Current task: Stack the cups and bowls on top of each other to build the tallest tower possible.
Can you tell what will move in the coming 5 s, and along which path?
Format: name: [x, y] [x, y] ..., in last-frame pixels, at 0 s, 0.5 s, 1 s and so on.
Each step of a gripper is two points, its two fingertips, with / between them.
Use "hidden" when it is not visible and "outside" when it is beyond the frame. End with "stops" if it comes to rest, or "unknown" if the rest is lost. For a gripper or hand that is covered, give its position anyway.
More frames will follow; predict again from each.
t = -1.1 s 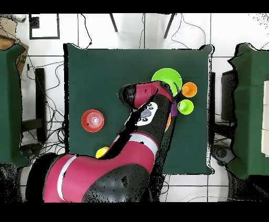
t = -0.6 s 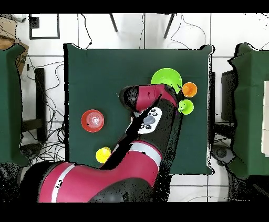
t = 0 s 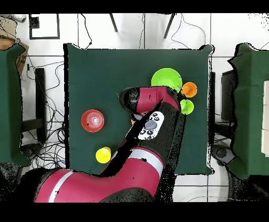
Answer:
gripper: [163, 120]/[163, 120] [163, 120]/[163, 120] [163, 115]/[163, 115] [163, 111]/[163, 111] [163, 111]/[163, 111] [163, 109]/[163, 109] [163, 106]/[163, 106] [163, 106]/[163, 106] [165, 105]/[165, 105] [167, 105]/[167, 105] [171, 104]/[171, 104]

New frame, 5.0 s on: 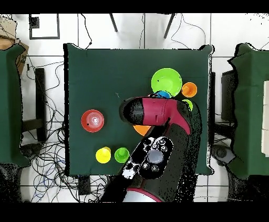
blue cup: [162, 98] [163, 96] [164, 97] [165, 98] [166, 99] [165, 103] [161, 105] [160, 104] [161, 101] [162, 100] [165, 100]
gripper: [171, 104]/[171, 104] [172, 101]/[172, 101] [174, 103]/[174, 103] [174, 104]/[174, 104] [175, 105]/[175, 105] [171, 110]/[171, 110] [167, 111]/[167, 111] [167, 110]/[167, 110] [167, 107]/[167, 107] [169, 106]/[169, 106] [172, 106]/[172, 106]

